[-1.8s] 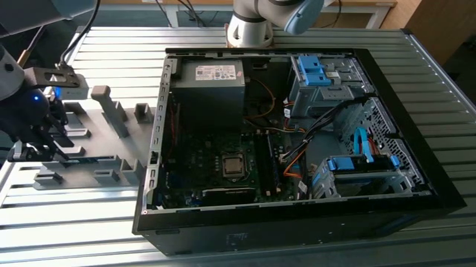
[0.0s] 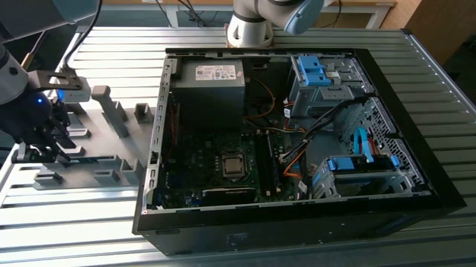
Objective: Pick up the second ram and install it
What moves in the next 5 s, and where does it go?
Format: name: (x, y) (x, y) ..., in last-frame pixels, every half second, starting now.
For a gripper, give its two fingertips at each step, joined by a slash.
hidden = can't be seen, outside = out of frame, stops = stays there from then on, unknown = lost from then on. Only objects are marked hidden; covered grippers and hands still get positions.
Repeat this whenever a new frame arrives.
gripper: (70, 148)/(66, 160) (71, 148)/(67, 160) (73, 149)/(68, 162) (74, 150)/(69, 163) (74, 152)/(70, 164) (75, 152)/(71, 165) (75, 153)/(71, 165) stops

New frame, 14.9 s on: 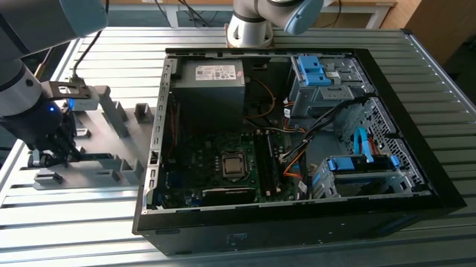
green RAM stick: (76, 157) (76, 157) (76, 157) (75, 157) (75, 156) (73, 155) (72, 152) (70, 150) (67, 147) (65, 144) (63, 142)
gripper: (76, 158)/(76, 160) (76, 158)/(75, 159) (76, 157)/(75, 159) (75, 157)/(75, 159) (75, 156)/(74, 158) (73, 155)/(73, 157) (72, 153)/(71, 155) (69, 150)/(68, 152) (66, 148)/(66, 149) (64, 145)/(63, 147) (62, 143)/(61, 145)

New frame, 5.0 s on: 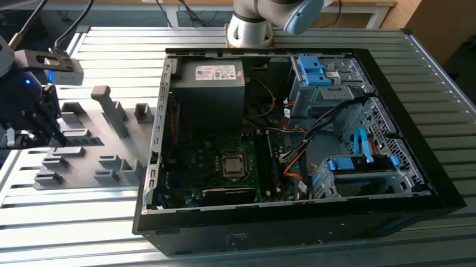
green RAM stick: (63, 142) (62, 141) (60, 139) (59, 138) (58, 137) (57, 136) (56, 134) (55, 133) (54, 132) stops
gripper: (62, 143)/(61, 145) (60, 141)/(59, 143) (59, 140)/(58, 142) (58, 139)/(57, 141) (57, 138)/(56, 140) (55, 137)/(55, 138) (55, 136)/(54, 138) (54, 135)/(53, 137) (53, 134)/(52, 135) (51, 132)/(51, 134) (50, 131)/(49, 133)

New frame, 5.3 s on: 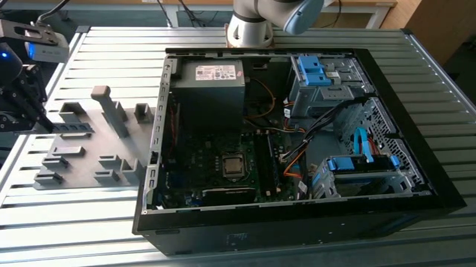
green RAM stick: (51, 128) (49, 127) (47, 125) (45, 122) (43, 120) (41, 118) (38, 115) (35, 112) (32, 109) (29, 106) (26, 103)
gripper: (49, 130)/(48, 132) (47, 128)/(47, 130) (45, 126)/(44, 128) (43, 124)/(42, 126) (41, 122)/(40, 124) (39, 120)/(38, 122) (37, 117)/(36, 119) (34, 114)/(33, 116) (31, 112)/(30, 114) (28, 109)/(27, 111) (24, 105)/(23, 107)

